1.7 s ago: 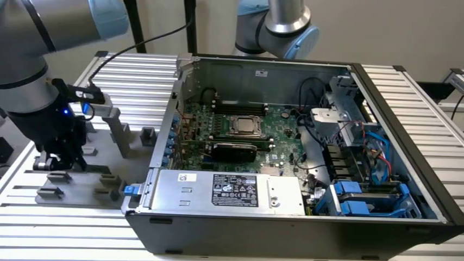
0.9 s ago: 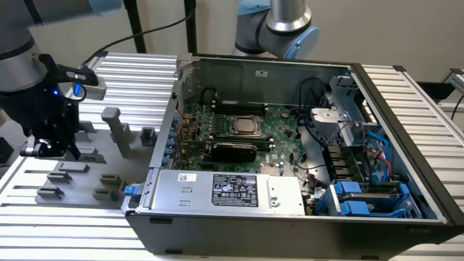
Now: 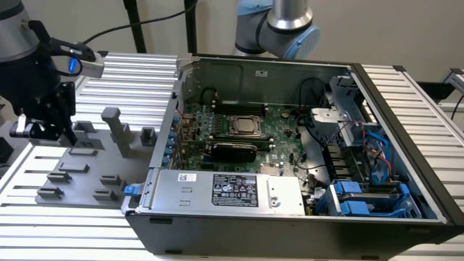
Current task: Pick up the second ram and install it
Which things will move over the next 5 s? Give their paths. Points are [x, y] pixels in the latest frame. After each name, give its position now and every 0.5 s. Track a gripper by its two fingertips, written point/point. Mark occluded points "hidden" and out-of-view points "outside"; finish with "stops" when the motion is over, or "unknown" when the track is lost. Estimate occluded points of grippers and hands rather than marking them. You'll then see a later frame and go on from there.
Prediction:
green RAM stick: [66, 142] [65, 133] [67, 124] [70, 115] [77, 109] [85, 104] [94, 101] [105, 98] [115, 95] [125, 93] [135, 92]
gripper: [71, 143]/[70, 144] [71, 134]/[70, 135] [73, 124]/[72, 126] [78, 114]/[77, 116] [85, 107]/[84, 109] [94, 103]/[93, 105] [103, 101]/[102, 102] [112, 98]/[112, 100] [122, 96]/[121, 97] [131, 93]/[130, 95] [141, 91]/[140, 93]

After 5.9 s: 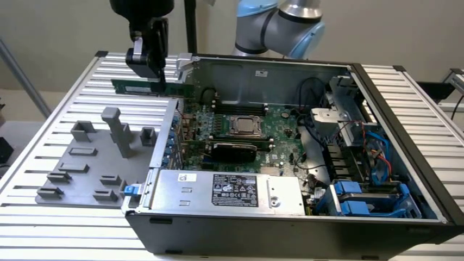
green RAM stick: [153, 88] [167, 87] [180, 86] [191, 85] [199, 82] [208, 79] [217, 79] [225, 79] [232, 81] [240, 83] [247, 86]
gripper: [161, 89]/[161, 90] [173, 88]/[173, 89] [185, 87]/[185, 88] [196, 85]/[196, 87] [206, 83]/[206, 84] [213, 80]/[213, 81] [219, 79]/[219, 80] [229, 80]/[229, 81] [241, 82]/[241, 83] [249, 84]/[249, 85] [251, 87]/[251, 88]

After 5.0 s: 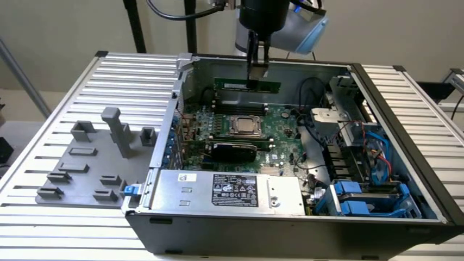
green RAM stick: [247, 86] [249, 87] [249, 88] [249, 88] [249, 89] [249, 91] [248, 95] [248, 101] [247, 106] [247, 109] [247, 112]
gripper: [251, 87]/[251, 88] [253, 89]/[253, 90] [253, 89]/[253, 90] [253, 89]/[253, 90] [253, 89]/[253, 90] [252, 92]/[253, 93] [252, 97]/[252, 98] [252, 102]/[252, 103] [251, 107]/[252, 108] [251, 110]/[251, 112] [250, 112]/[251, 113]

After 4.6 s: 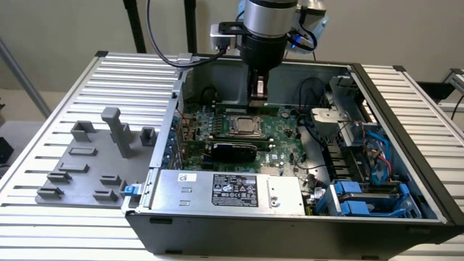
green RAM stick: [247, 110] [247, 113] [246, 116] [245, 119] [245, 121] [244, 125] [243, 128] [243, 131] stops
gripper: [251, 111]/[251, 112] [250, 112]/[251, 113] [250, 115]/[250, 117] [249, 118]/[250, 120] [249, 121]/[249, 123] [249, 125]/[249, 126] [248, 128]/[248, 129] [247, 131]/[247, 132] [246, 133]/[246, 134] stops

